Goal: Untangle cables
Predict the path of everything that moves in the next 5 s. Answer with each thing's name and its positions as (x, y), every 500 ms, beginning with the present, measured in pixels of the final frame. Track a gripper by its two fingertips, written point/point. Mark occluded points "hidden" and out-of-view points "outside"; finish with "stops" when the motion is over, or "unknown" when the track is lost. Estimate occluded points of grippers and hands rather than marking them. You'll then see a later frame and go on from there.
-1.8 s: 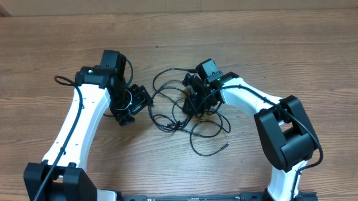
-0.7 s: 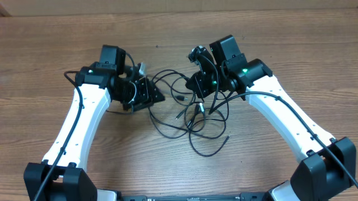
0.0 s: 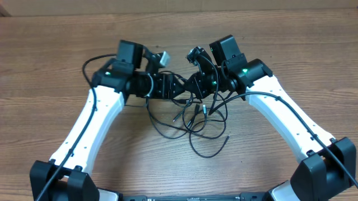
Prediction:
short black USB cable: (179, 108) (179, 108) (178, 108) (176, 109) (174, 110) (174, 110) (174, 111) (174, 112) (173, 114) (173, 115) (176, 113)
long thin black cable: (195, 126) (195, 126) (194, 126) (193, 126) (192, 126) (191, 127) (191, 127) (190, 127) (187, 128) stops
black cable with silver plugs: (189, 102) (189, 102) (188, 102) (186, 103) (185, 104) (184, 104) (184, 105) (184, 107) (183, 109) (182, 110) (187, 108)
robot's left gripper: (171, 89)/(184, 89) (176, 90)/(176, 90) (176, 87)/(176, 87) (176, 87)/(176, 87) (176, 88)/(176, 88) (176, 88)/(176, 87) (176, 87)/(176, 87) (156, 85)/(156, 85) (126, 86)/(126, 86) (159, 90)/(159, 90) (180, 82)/(180, 82)
robot's right gripper: (186, 88)/(186, 88) (184, 89)/(187, 87) (182, 92)/(190, 87) (186, 93)/(195, 88) (186, 93)/(190, 91) (185, 93)/(186, 93) (183, 92)/(183, 92) (186, 101)/(186, 101) (186, 101)/(186, 101) (173, 98)/(189, 89) (174, 98)/(187, 89)

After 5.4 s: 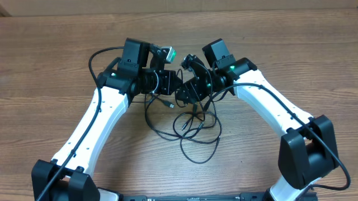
long thin black cable: (186, 128) (186, 128) (184, 128) (182, 128) (181, 127) (181, 127) (180, 126) (179, 123) (176, 124) stops
black cable with silver plugs: (188, 108) (187, 110) (182, 110) (181, 109) (182, 108) (182, 108) (181, 108) (177, 104) (168, 97) (164, 95) (166, 97)
robot's left gripper: (182, 83)/(182, 83) (182, 84)/(182, 84) (139, 89)/(139, 89) (125, 87)/(125, 87) (136, 91)/(158, 87) (132, 94)/(159, 90) (141, 89)/(160, 85) (144, 66)/(144, 66) (99, 29)/(99, 29) (90, 31)/(90, 30) (101, 32)/(101, 32)
robot's right gripper: (179, 97)/(189, 90) (187, 97)/(187, 97) (189, 104)/(189, 104) (189, 103)/(189, 103) (179, 106)/(196, 96) (179, 105)/(197, 96) (179, 104)/(198, 95) (179, 105)/(198, 95) (178, 103)/(197, 93) (167, 92)/(180, 77) (133, 99)/(139, 71)

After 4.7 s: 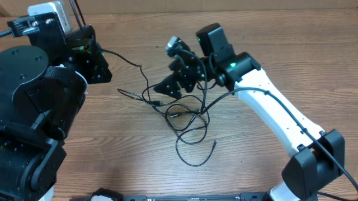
short black USB cable: (181, 111) (182, 111) (182, 113) (194, 109) (212, 116) (219, 123) stops
black cable with silver plugs: (164, 97) (167, 98) (167, 100) (175, 89) (183, 97) (182, 109) stops
robot's left gripper: (92, 31)/(92, 31) (108, 36)/(108, 36) (94, 45)/(94, 45) (90, 66)/(90, 66) (126, 71)/(128, 70) (133, 73)/(133, 73) (117, 77)/(150, 68) stops
robot's right gripper: (156, 90)/(167, 69) (127, 88)/(135, 63) (138, 81)/(138, 81) (170, 51)/(170, 51) (240, 13)/(240, 13) (221, 46)/(229, 39) (219, 103)/(245, 96) (206, 127)/(227, 131) (208, 135)/(233, 149) (212, 139)/(225, 154) (220, 145)/(220, 145)

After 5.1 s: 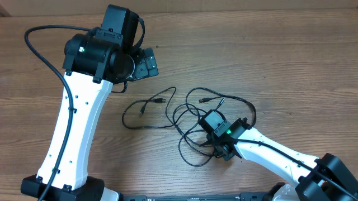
short black USB cable: (218, 122) (206, 104) (201, 82) (206, 69) (210, 67) (211, 77) (209, 79) (205, 79) (201, 78) (200, 80) (218, 91)
black cable with silver plugs: (181, 109) (187, 107) (195, 102) (199, 95) (202, 95) (203, 100) (204, 100) (202, 102) (200, 103) (193, 105) (186, 103)
robot's left gripper: (117, 77)/(150, 67) (117, 77)/(150, 67) (117, 77)/(150, 67) (117, 77)/(150, 67) (117, 77)/(150, 67) (117, 75)/(150, 65) (160, 43)/(188, 46) (185, 47)/(208, 55) (178, 47)/(204, 53) (148, 72)/(174, 77) (145, 82)/(170, 85)
robot's right gripper: (220, 145)/(220, 145) (204, 89)/(204, 89) (220, 41)/(220, 41) (234, 10)/(234, 10) (231, 10)/(231, 10) (226, 21)/(226, 21) (222, 24)/(222, 24) (210, 29)/(210, 29) (206, 31)/(206, 31) (210, 25)/(210, 25) (268, 4)/(268, 4)

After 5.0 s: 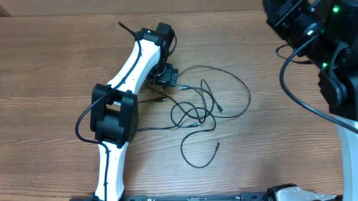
short black USB cable: (218, 91) (217, 91) (217, 90) (216, 90) (216, 90) (215, 90) (217, 84) (242, 71) (287, 59) (299, 66) (299, 66)
robot's right gripper: (268, 4)/(268, 4) (268, 19)/(271, 22) (235, 59)/(262, 66) (235, 76)/(262, 76) (231, 94)/(255, 92) (237, 93)/(244, 92) (241, 91)/(241, 91) (276, 20)/(276, 20) outside outside (259, 22)/(290, 30)

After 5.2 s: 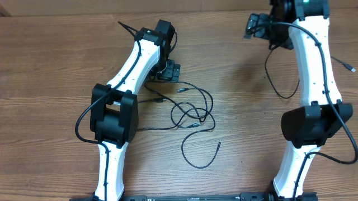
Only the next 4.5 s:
short black USB cable: (299, 66) (299, 66) (299, 66) (299, 66) (299, 66) (299, 66) (302, 66) (308, 66) (325, 68) (340, 71)
robot's right gripper: (248, 37)/(276, 44) (233, 62)/(257, 67) (232, 71)/(256, 76) (237, 73)/(261, 77) (238, 69)/(262, 73) (237, 74)/(261, 77) (239, 73)/(262, 76) (262, 73)/(285, 79) (309, 86)/(332, 99) (340, 99)/(357, 119)

